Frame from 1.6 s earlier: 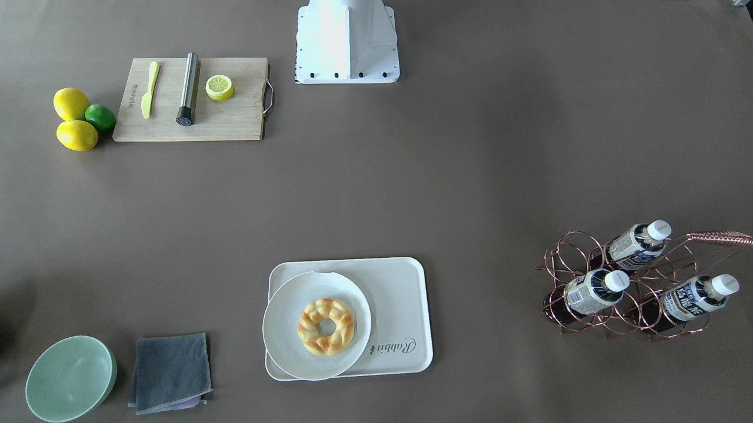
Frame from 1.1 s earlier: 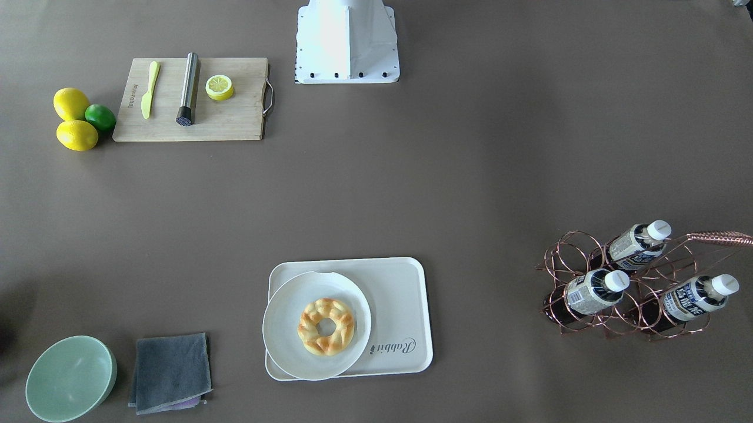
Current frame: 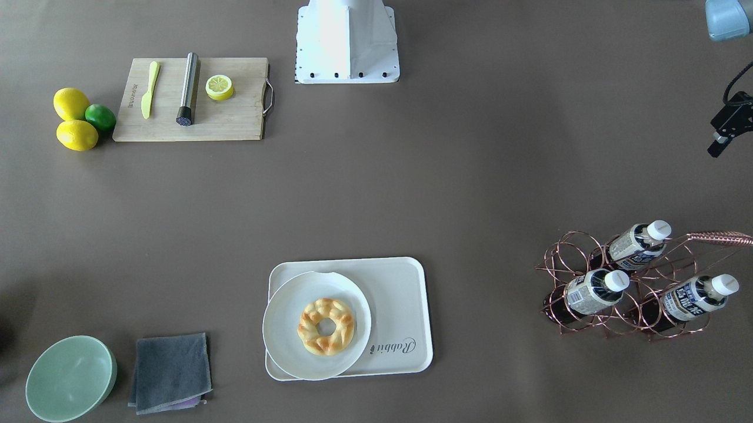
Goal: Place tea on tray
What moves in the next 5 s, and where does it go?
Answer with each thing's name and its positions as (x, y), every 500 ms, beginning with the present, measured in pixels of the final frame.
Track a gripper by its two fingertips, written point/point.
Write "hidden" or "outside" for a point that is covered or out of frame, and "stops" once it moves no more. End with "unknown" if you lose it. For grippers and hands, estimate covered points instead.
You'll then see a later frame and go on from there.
tea bottle with white cap: (627, 250) (627, 250) (627, 250) (627, 250) (627, 250) (627, 250) (627, 250) (640, 246) (583, 219) (504, 186) (426, 156)
robot's left gripper: outside/(716, 153) (708, 189)/(659, 181) (677, 208)/(629, 201) (673, 217)/(624, 209) (682, 229)/(636, 222) (684, 237)/(641, 231) (665, 235)/(646, 232) (705, 225)/(684, 222) (724, 179)/(700, 175) (590, 141)/(569, 138) (430, 132)/(411, 132)

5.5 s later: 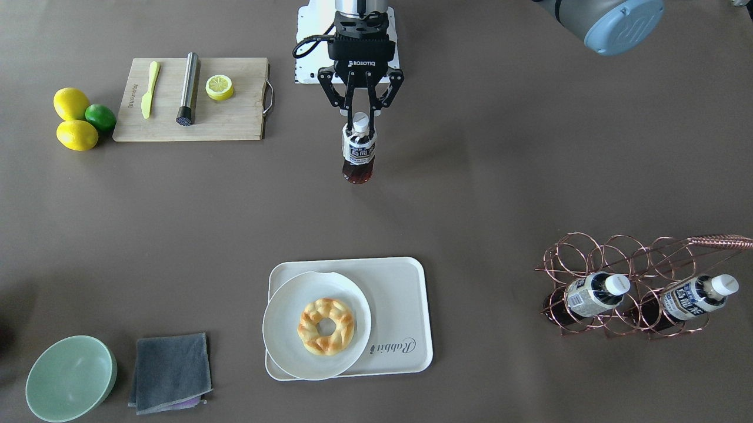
tea bottle with white cap: (359, 150) (352, 147) (353, 146) (352, 145) (352, 143) (352, 143) (352, 143) (353, 145) (355, 147) (357, 149) (376, 194)
robot's left gripper: (373, 129)/(356, 128) (364, 125)/(347, 125) (365, 124)/(348, 124) (369, 123)/(343, 122) (417, 139)/(379, 136) (546, 156)/(501, 150) (599, 175)/(554, 168) (609, 181)/(563, 173) (611, 179)/(564, 171) stops
robot's right gripper: outside outside outside outside outside (198, 169)/(147, 178) (354, 105)/(304, 109) (378, 112)/(336, 112) (364, 117)/(341, 117) (365, 120)/(347, 121) (402, 194)/(381, 194)

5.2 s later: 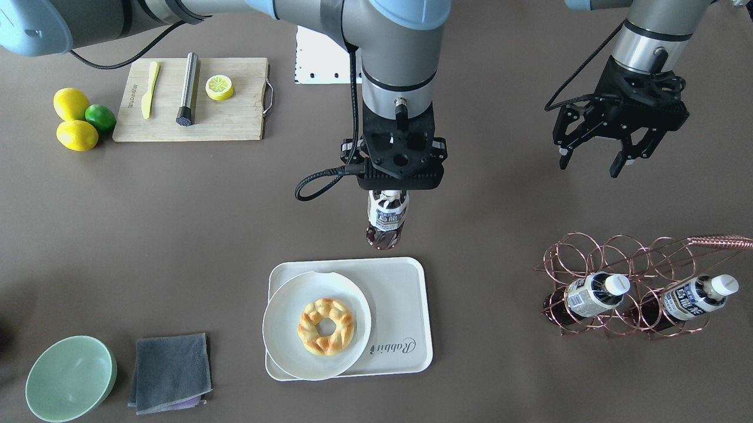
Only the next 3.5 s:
tea bottle with white cap: (386, 216) (391, 248) (396, 279) (399, 301) stops
robot's left gripper: (612, 172)/(566, 164) (613, 171)/(565, 162) (615, 169)/(565, 159) (697, 167)/(642, 156) outside outside outside outside
robot's right gripper: (413, 240)/(392, 241) (418, 289)/(397, 289) (430, 293)/(383, 293) (364, 276)/(300, 285) (176, 236)/(111, 252) outside outside outside

